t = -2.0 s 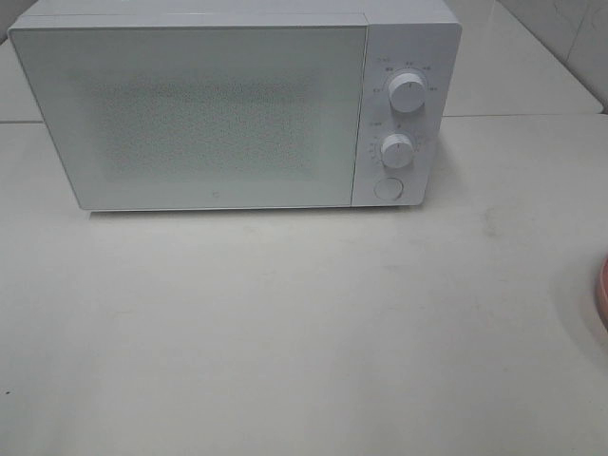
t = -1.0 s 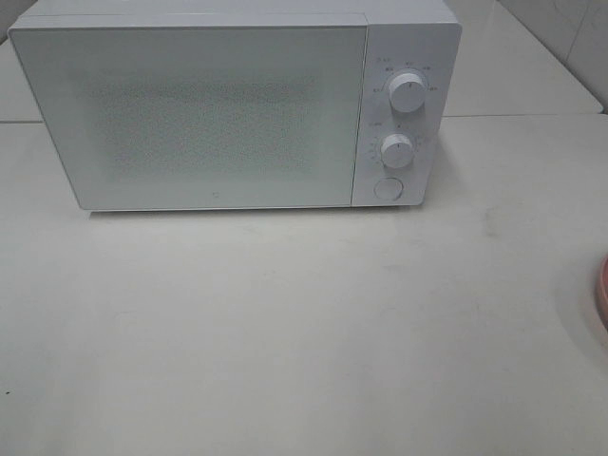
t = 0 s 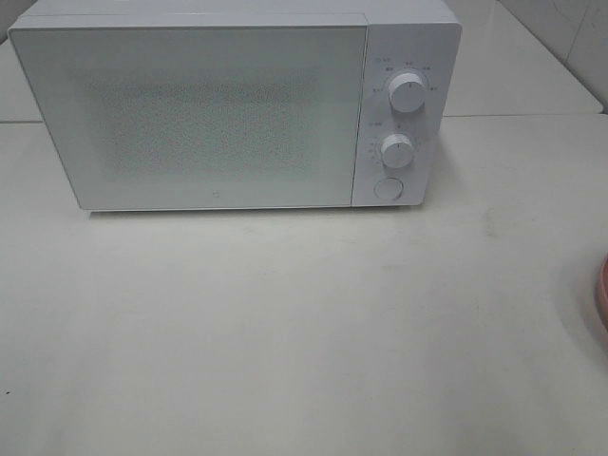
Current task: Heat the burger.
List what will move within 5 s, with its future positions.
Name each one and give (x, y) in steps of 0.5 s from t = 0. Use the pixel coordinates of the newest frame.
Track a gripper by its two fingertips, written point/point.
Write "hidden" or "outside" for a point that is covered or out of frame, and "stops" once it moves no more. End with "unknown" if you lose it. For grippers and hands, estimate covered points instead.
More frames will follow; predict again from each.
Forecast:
black robot gripper: outside (588, 156)/(591, 141) (530, 154)/(533, 140) (499, 165)/(503, 151) (467, 177)/(472, 156) (474, 206)/(487, 157) (430, 263)/(448, 218) (418, 268)/(430, 228) (447, 247)/(445, 217) (468, 250)/(463, 229) (456, 247)/(451, 228)

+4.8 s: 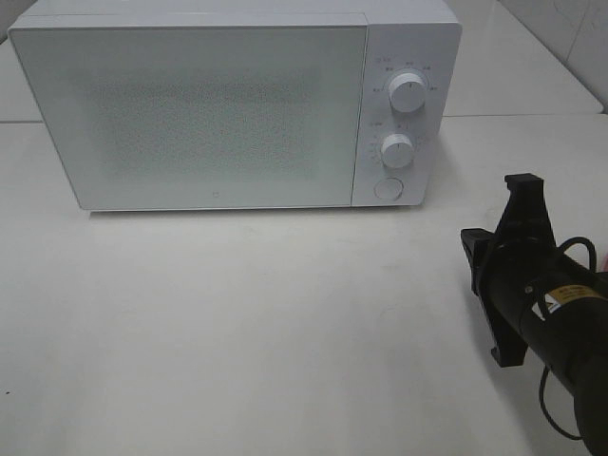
white microwave door: (202, 116) (202, 116) (202, 116) (202, 116) (202, 116) (202, 116) (202, 116) (202, 116) (202, 116) (189, 147) (163, 180)
black robot gripper: (469, 253)/(465, 234) (435, 239)/(430, 219) (406, 236)/(403, 218) (394, 217)/(391, 200) (387, 204)/(383, 188) (384, 202)/(382, 188) (384, 201)/(384, 188) (387, 198)/(386, 185) (385, 196)/(384, 183) (382, 195)/(381, 182) (388, 198)/(387, 185)

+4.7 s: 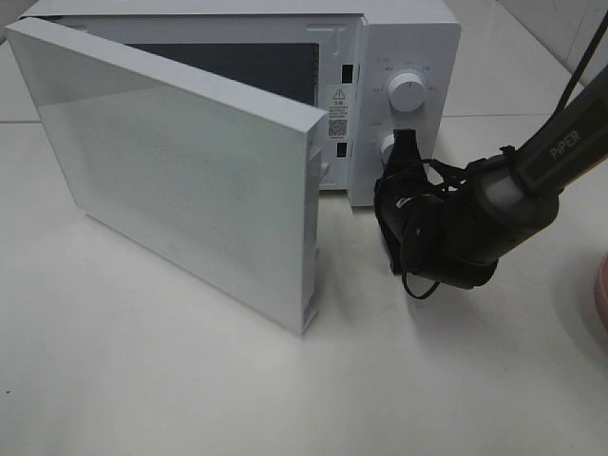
white microwave door: (181, 167) (151, 188) (122, 208) (110, 217) stops
black robot gripper: (382, 195)/(381, 182) (392, 201)/(390, 187) (402, 207)/(400, 191) (422, 218)/(416, 200) (419, 246)/(415, 236) (423, 286)/(419, 280) (454, 316)/(447, 311) (503, 327)/(495, 321) (552, 305)/(543, 298) (594, 287)/(585, 279) (597, 291)/(588, 284)

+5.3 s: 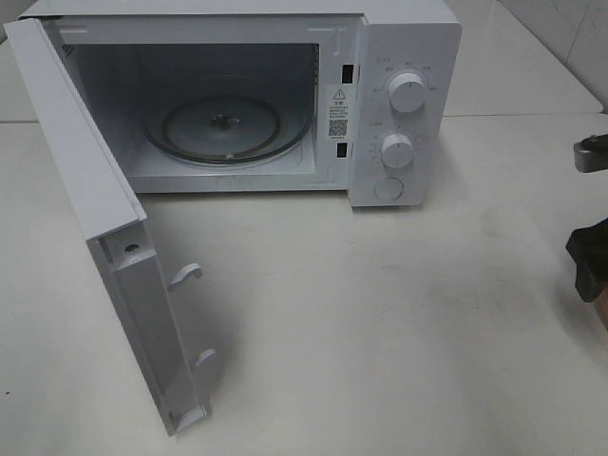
pink plate: (604, 293) (604, 293) (604, 293) hidden hidden hidden hidden hidden hidden hidden (584, 277)
black robot gripper: (589, 301)/(580, 294) (570, 328)/(604, 315) (568, 337)/(606, 322) (589, 343)/(606, 332) (596, 333)/(606, 324) (602, 323)/(606, 316) (606, 315)/(606, 308) (605, 309)/(606, 299) (605, 302)/(606, 291) (595, 296)/(601, 278) (579, 286)/(584, 264)

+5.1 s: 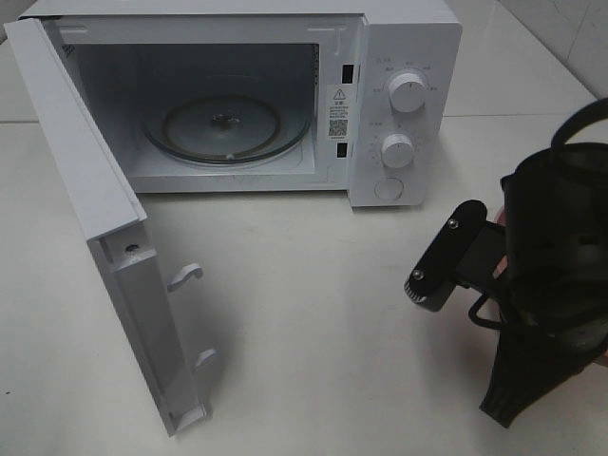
pink plate: (584, 277) (534, 264) (479, 257) (425, 251) (369, 258) (337, 256) (325, 232) (311, 210) (289, 199) (263, 188) (238, 175)
burger with lettuce: hidden (547, 211) (488, 206) (418, 198) (348, 205) (310, 208) (297, 187) (284, 164) (266, 153) (241, 145) (217, 135)
black robot gripper: (576, 284)/(580, 261) (541, 270)/(544, 245) (498, 256)/(499, 231) (449, 245)/(449, 220) (397, 247)/(394, 224) (371, 241)/(368, 219) (363, 206)/(361, 185) (354, 167)/(353, 147) (337, 145)/(336, 125) (309, 133)/(307, 114) (282, 121)/(279, 102)

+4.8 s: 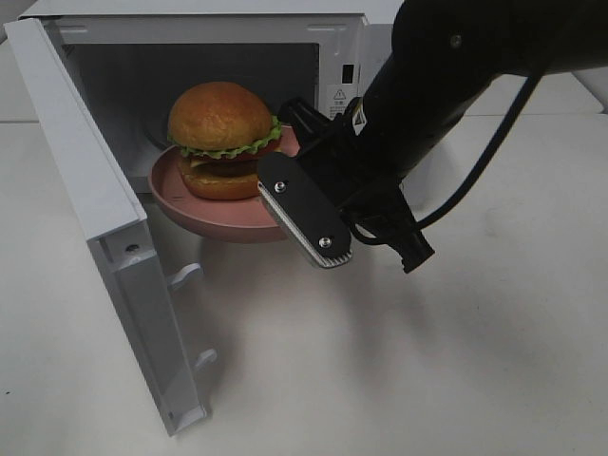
pink plate: (245, 181) (228, 166) (210, 150) (202, 137) (207, 129) (212, 121) stops
burger with lettuce: (223, 141) (207, 126) (191, 111) (185, 100) (193, 94) (201, 89) stops
black robot gripper: (291, 125)/(288, 106) (269, 113)/(266, 94) (247, 101)/(244, 82) (235, 93)/(232, 74) (237, 90)/(235, 72) (240, 88)/(238, 70) (243, 93)/(240, 66) (247, 101)/(242, 63) (266, 120)/(262, 74) (300, 142)/(303, 87) (354, 188)/(370, 110)

